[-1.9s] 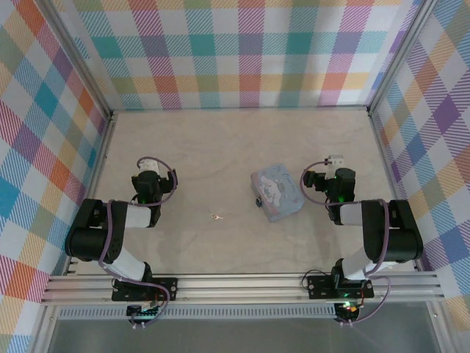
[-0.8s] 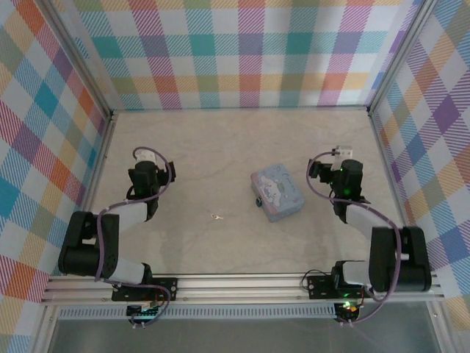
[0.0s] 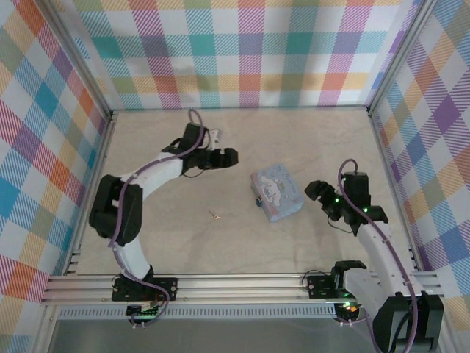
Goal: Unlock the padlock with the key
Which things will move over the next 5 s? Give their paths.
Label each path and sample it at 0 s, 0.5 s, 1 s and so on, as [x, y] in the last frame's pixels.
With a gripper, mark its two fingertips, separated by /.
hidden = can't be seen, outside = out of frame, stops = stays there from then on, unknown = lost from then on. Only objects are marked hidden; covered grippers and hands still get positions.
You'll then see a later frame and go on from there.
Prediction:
light blue cartoon tin box: [278, 193] [278, 193] [275, 193] [261, 184] [253, 178] [251, 176] [249, 173] [246, 173] stops
small blue padlock: [258, 202] [258, 202] [259, 205] [254, 199] [251, 195] [250, 193] [249, 191] [245, 191] stops
robot's left gripper: [221, 162]/[237, 160] [253, 172]/[266, 172] [250, 182]/[261, 182] [236, 189]/[248, 189] [226, 184]/[239, 183] [222, 179]/[237, 178] [213, 178]/[229, 177] [203, 187]/[220, 184] [195, 200]/[210, 197] [205, 211]/[216, 210] [207, 216]/[215, 215]
robot's right gripper: [308, 190]/[321, 203] [295, 209]/[306, 222] [287, 195]/[297, 206] [277, 177]/[287, 186] [264, 162]/[274, 170] [261, 159]/[273, 167] [264, 162]/[275, 170] [258, 164]/[271, 171] [271, 172]/[284, 178] [280, 188]/[293, 193] [280, 192]/[293, 198]

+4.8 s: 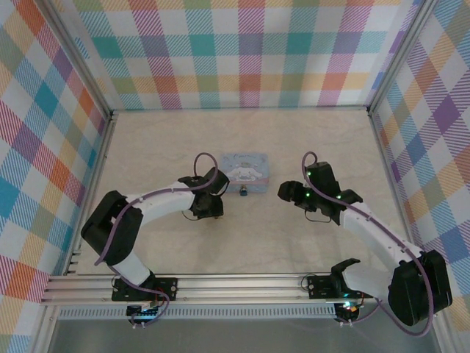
small silver keys: [216, 215] [216, 215] [215, 214] [221, 208] [237, 194] [253, 179] [257, 177] [257, 177] [255, 176] [252, 174] [250, 176]
robot's left gripper: [208, 213]/[217, 212] [208, 217]/[214, 216] [211, 214]/[211, 214] [215, 196]/[216, 196] [239, 175]/[239, 176] [253, 174]/[254, 174] [254, 176]/[255, 176] [257, 177]/[258, 177] [254, 175]/[259, 176] [231, 164]/[241, 165] [233, 176]/[242, 175]
robot's right gripper: [280, 192]/[294, 197] [281, 193]/[294, 199] [281, 194]/[294, 200] [277, 193]/[289, 198] [264, 179]/[271, 180] [260, 173]/[264, 169] [258, 182]/[262, 175] [255, 184]/[258, 180] [255, 182]/[255, 182] [256, 179]/[256, 178] [254, 174]/[254, 173]

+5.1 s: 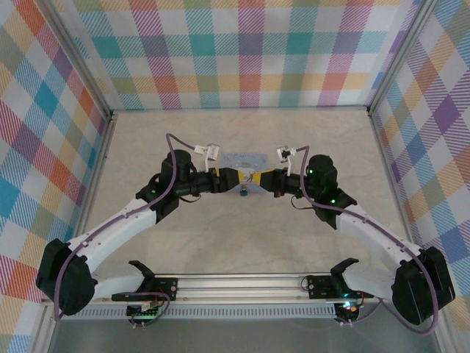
small silver keys: [250, 177] [250, 176] [250, 175] [250, 176] [250, 177] [248, 181] [248, 189] [249, 194] stops
robot's left gripper: [234, 176]/[243, 176] [240, 178]/[245, 178] [243, 179]/[246, 179] [245, 179]/[247, 179] [247, 179]/[247, 179] [243, 179]/[243, 180] [242, 195]/[242, 195] [245, 195]/[245, 195] [245, 196]/[245, 196] [245, 196]/[245, 196] [242, 190]/[247, 192]
robot's right gripper: [254, 176]/[254, 176] [254, 176]/[254, 176] [254, 174]/[254, 174] [253, 174]/[253, 174] [253, 173]/[253, 173] [260, 181]/[264, 180] [255, 186]/[259, 183] [252, 191]/[253, 189] [250, 193]/[251, 192] stops

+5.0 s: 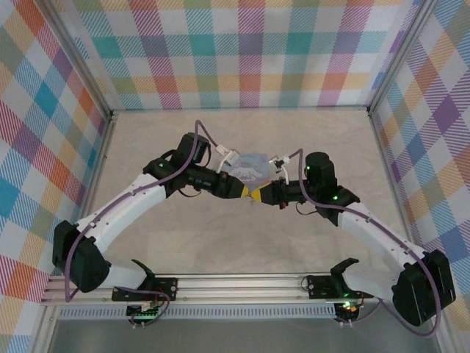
small blue padlock: hidden [243, 191] hidden hidden hidden hidden [239, 185] [240, 187] [240, 187] [251, 185] [250, 185]
robot's left gripper: [243, 191]/[247, 193] [221, 194]/[239, 195] [227, 196]/[246, 195] [226, 184]/[247, 185] [228, 194]/[248, 198] [231, 187]/[250, 193] [228, 182]/[247, 187] [233, 190]/[252, 195] [235, 187]/[255, 193] [248, 188]/[264, 196] [254, 189]/[269, 197]
robot's right gripper: [252, 194]/[253, 194] [261, 174]/[262, 173] [271, 165]/[272, 165] [274, 153]/[275, 153] [270, 140]/[270, 140] [269, 138]/[269, 138] [270, 139]/[271, 139] [266, 138]/[266, 138] [263, 142]/[263, 142] [258, 143]/[258, 143] [257, 143]/[258, 143]

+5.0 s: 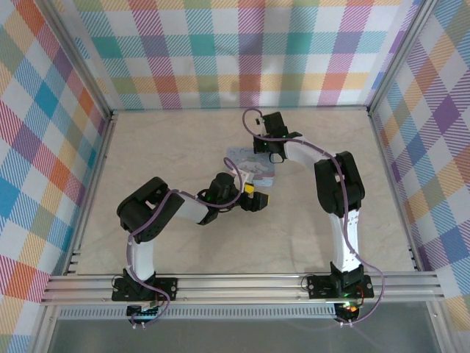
small blue padlock: [250, 185] [249, 187] [246, 188] [247, 188] [248, 188] [248, 186] [248, 185] [249, 185] [246, 187] [243, 189] [241, 191]
robot's left gripper: [254, 189]/[269, 197] [239, 188]/[257, 194] [240, 190]/[258, 196] [241, 189]/[260, 196] [244, 191]/[261, 198] [244, 186]/[263, 193] [246, 187]/[263, 193] [252, 190]/[265, 195] [250, 187]/[264, 190] [246, 191]/[257, 193] [244, 193]/[254, 194]
robot's right gripper: [257, 143]/[258, 143] [256, 144]/[256, 144] [256, 147]/[256, 147] [256, 146]/[257, 146] [276, 134]/[276, 134] [274, 148]/[275, 148] [272, 147]/[272, 147] [269, 147]/[270, 147] [269, 147]/[270, 147] [265, 151]/[265, 151] [265, 152]/[266, 152]

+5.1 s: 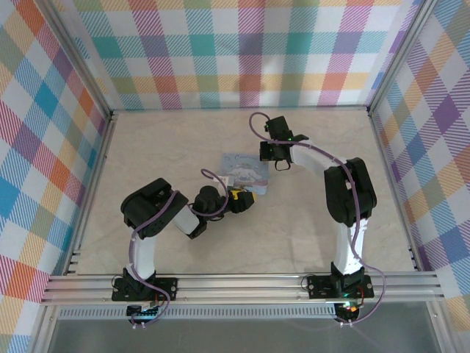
light blue cartoon tin box: [244, 174] [245, 174] [245, 173] [244, 173] [243, 173] [244, 172] [245, 173] [247, 174] [248, 169] [250, 165] [251, 162]
small blue padlock: [241, 191] [242, 191] hidden hidden hidden hidden hidden hidden hidden hidden [254, 181]
robot's left gripper: [245, 193]/[254, 194] [245, 193]/[255, 194] [247, 192]/[257, 194] [244, 192]/[253, 193] [242, 194]/[247, 194] [243, 193]/[245, 193] [243, 195]/[244, 195] [245, 193]/[246, 193] [252, 182]/[253, 181] stops
robot's right gripper: [266, 153]/[266, 153] [281, 150]/[281, 150] [272, 174]/[272, 174] [272, 176]/[272, 176] [272, 177]/[272, 177] [272, 178]/[272, 178] [275, 176]/[276, 176] [279, 181]/[280, 181] [276, 182]/[276, 182] [271, 170]/[271, 170] [289, 153]/[289, 154]

